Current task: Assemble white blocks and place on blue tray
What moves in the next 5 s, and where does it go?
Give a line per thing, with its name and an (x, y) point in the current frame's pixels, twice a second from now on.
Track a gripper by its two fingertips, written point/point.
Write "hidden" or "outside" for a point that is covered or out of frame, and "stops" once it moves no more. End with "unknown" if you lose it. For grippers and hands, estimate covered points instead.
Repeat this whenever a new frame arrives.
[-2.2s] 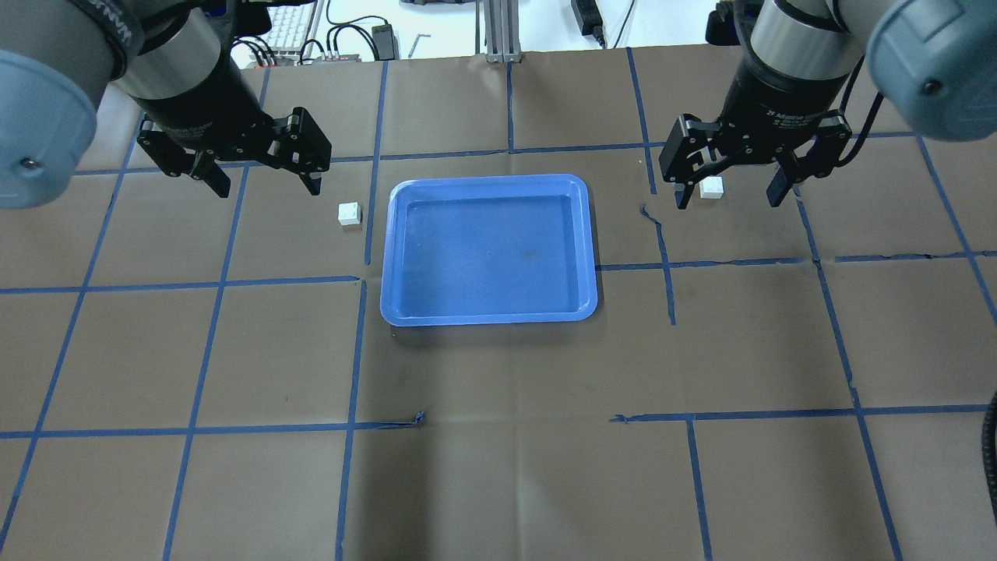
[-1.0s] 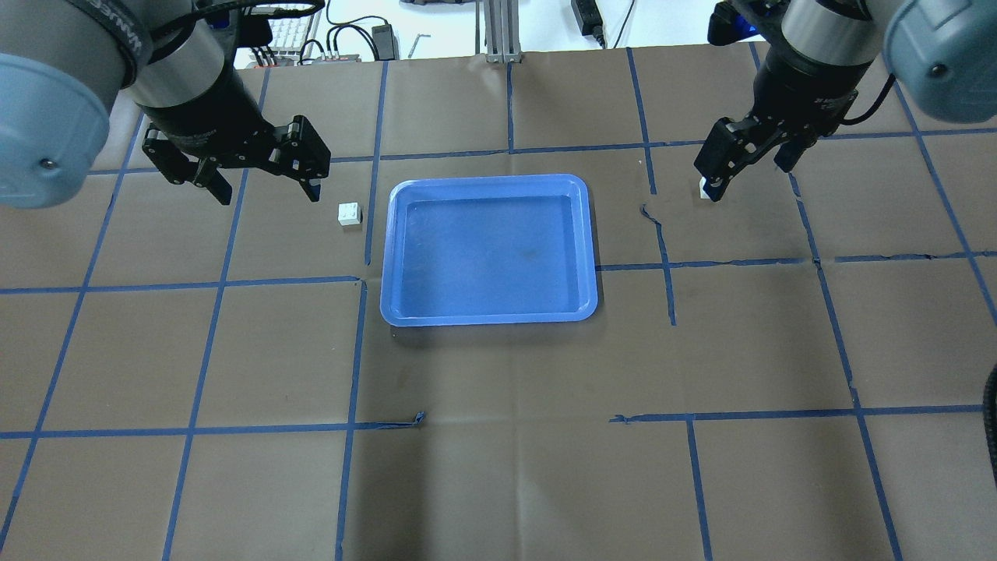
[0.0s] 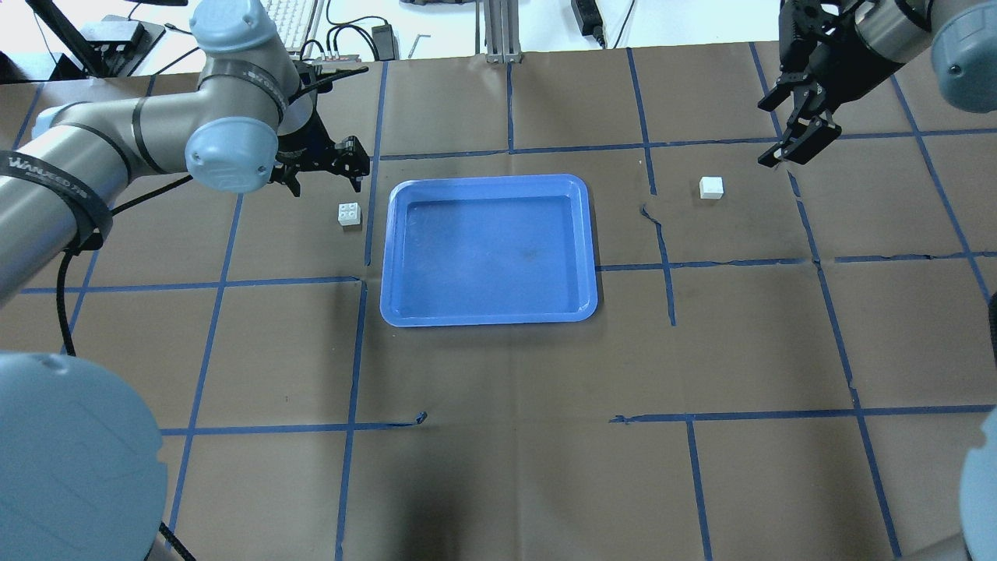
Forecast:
small white block: (349, 214) (349, 214) (349, 214) (346, 212) (351, 206) (383, 212) (425, 226) hidden hidden hidden (474, 254)
small white block: (710, 187) (710, 187) (710, 187) (710, 187) (710, 187) (715, 179) (720, 164) (715, 156) (705, 167) (692, 170) (676, 174)
robot's left gripper: (299, 191)/(355, 187) (321, 210)/(371, 207) (329, 215)/(370, 213) (338, 216)/(357, 215) (333, 201)/(352, 206) (383, 206)/(396, 220) (436, 222)/(440, 241) (465, 240)/(465, 259) (477, 253)/(477, 273) (474, 225)/(475, 273) (448, 186)/(451, 243)
robot's right gripper: (760, 162)/(760, 112) (729, 175)/(726, 129) (719, 197)/(714, 153) (717, 205)/(711, 162) (713, 204)/(709, 174) (713, 197)/(710, 180) (723, 173)/(721, 155) (714, 172)/(710, 152) (706, 181)/(702, 161) (691, 185)/(687, 165) (676, 188)/(672, 168)

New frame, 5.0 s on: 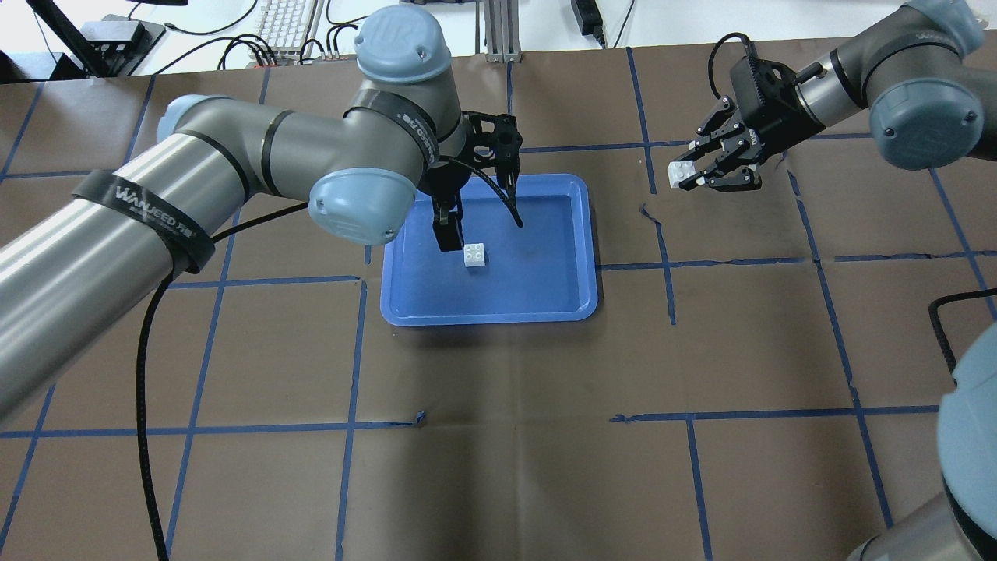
small white block: (681, 173) (621, 183) (550, 202) (504, 228) (502, 243) (501, 245) (498, 245) stops
robot's left gripper: (454, 191)/(455, 247) (385, 163)/(394, 228) (333, 166)/(370, 226) (275, 167)/(348, 196) (222, 168)/(308, 171) (193, 167)/(280, 165) stops
robot's right gripper: (679, 187)/(675, 167) (620, 196)/(617, 176) (542, 213)/(542, 194) (501, 239)/(502, 221) (501, 256)/(502, 238) (499, 257)/(500, 239) (495, 258)/(496, 240) stops

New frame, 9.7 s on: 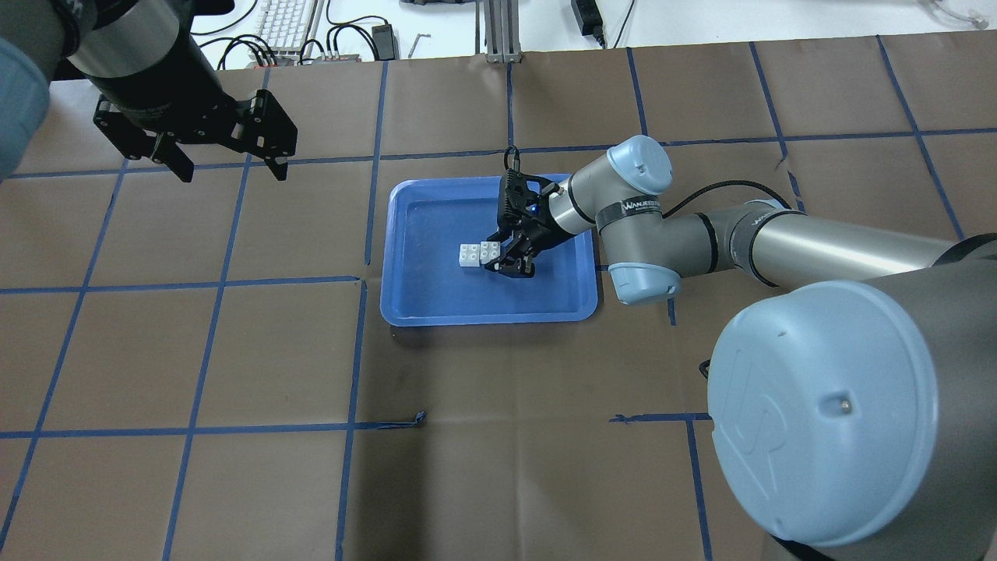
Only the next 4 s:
robot's right gripper: (488, 268)/(491, 244) (488, 268)/(490, 244) (486, 269)/(488, 245) (485, 270)/(487, 242) (490, 265)/(498, 220) (525, 243)/(544, 201) (579, 210)/(613, 176) (643, 191)/(701, 170) (676, 172)/(753, 163)

